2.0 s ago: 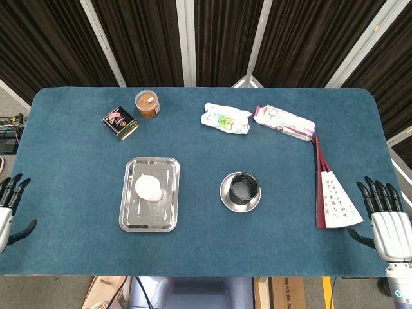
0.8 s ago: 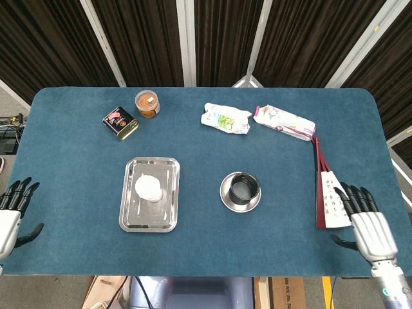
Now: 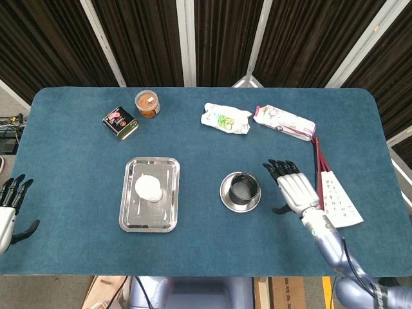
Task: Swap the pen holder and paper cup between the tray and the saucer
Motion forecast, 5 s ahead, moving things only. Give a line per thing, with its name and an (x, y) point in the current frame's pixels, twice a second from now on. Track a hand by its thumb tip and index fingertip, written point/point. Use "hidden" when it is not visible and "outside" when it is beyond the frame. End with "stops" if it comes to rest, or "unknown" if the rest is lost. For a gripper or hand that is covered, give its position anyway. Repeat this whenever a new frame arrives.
black mesh pen holder: (244, 189) (244, 189) (244, 190) (235, 181) (215, 169) (210, 166) stops
left robot hand: (39, 220)/(33, 180) (35, 220)/(28, 178) (31, 219)/(22, 177) (29, 218)/(19, 176) (26, 216)/(15, 174) (25, 215)/(14, 173) (40, 220)/(34, 176) (80, 219)/(87, 174) (132, 213)/(148, 172) (156, 209)/(171, 170) (155, 206)/(168, 174)
right robot hand: (272, 210)/(263, 164) (256, 206)/(244, 163) (249, 202)/(240, 172) (241, 195)/(231, 163) (222, 183)/(211, 150) (219, 181)/(206, 142) (272, 191)/(268, 145) (335, 224)/(340, 177) (344, 230)/(354, 183) (347, 228)/(359, 182) (349, 226)/(363, 181)

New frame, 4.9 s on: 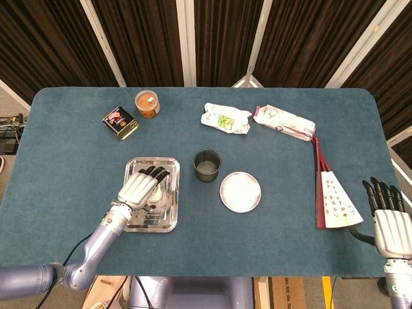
black mesh pen holder: (207, 165) (207, 165) (207, 165) (207, 165) (207, 165) (207, 165) (207, 165) (207, 165) (207, 165) (203, 165) (196, 161)
white paper cup: (149, 189) (147, 191) (170, 201) (184, 205) stops
left robot hand: (154, 208)/(169, 173) (157, 200)/(164, 180) (178, 212)/(187, 192) (191, 219)/(203, 194) (193, 222)/(210, 189) (191, 211)/(205, 174) (199, 187)/(209, 151) (218, 181)/(231, 146) (213, 183)/(229, 153) (205, 178)/(217, 154) (194, 174)/(210, 146)
right robot hand: (349, 227)/(363, 181) (349, 225)/(365, 180) (351, 225)/(367, 179) (353, 224)/(369, 178) (355, 224)/(371, 178) (360, 222)/(378, 177) (369, 219)/(390, 174) (372, 218)/(395, 173) (372, 218)/(395, 173) (372, 217)/(396, 173) (367, 218)/(389, 174)

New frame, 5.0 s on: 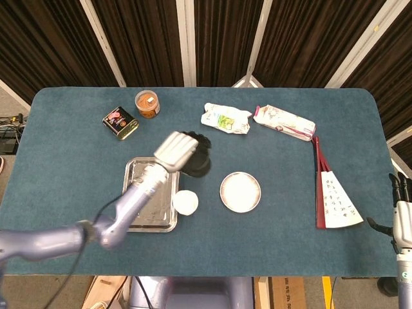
black mesh pen holder: (196, 161) (143, 173) (139, 183) (147, 187) stops
white paper cup: (185, 203) (185, 203) (185, 203) (185, 203) (185, 203) (185, 203) (185, 203) (186, 203) (186, 204) (191, 201) (217, 190)
left robot hand: (194, 174)/(210, 146) (140, 186)/(158, 158) (137, 197)/(154, 169) (136, 200)/(154, 164) (102, 198)/(110, 159) (42, 217)/(37, 177) (36, 217)/(30, 177) (30, 217)/(23, 177) (26, 215)/(16, 176) (23, 214)/(12, 175) (23, 213)/(11, 174)
right robot hand: (367, 218)/(389, 174) (364, 218)/(386, 175) (366, 219)/(389, 175) (365, 218)/(386, 174) (339, 217)/(347, 170) (271, 220)/(257, 173) (229, 223)/(210, 179) (199, 223)/(178, 182) (193, 220)/(177, 189) (196, 215)/(183, 187) (220, 204)/(210, 176)

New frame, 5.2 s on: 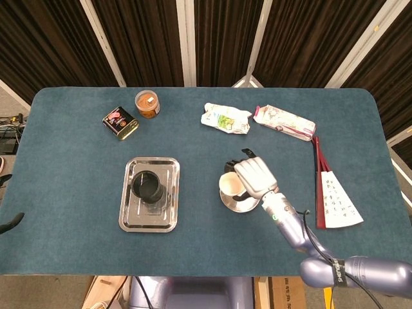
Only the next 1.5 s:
white paper cup: (232, 184) (245, 187) (252, 187) (251, 188)
right robot hand: (234, 198)/(225, 170) (245, 199)/(238, 173) (254, 200)/(245, 171) (269, 200)/(255, 153)

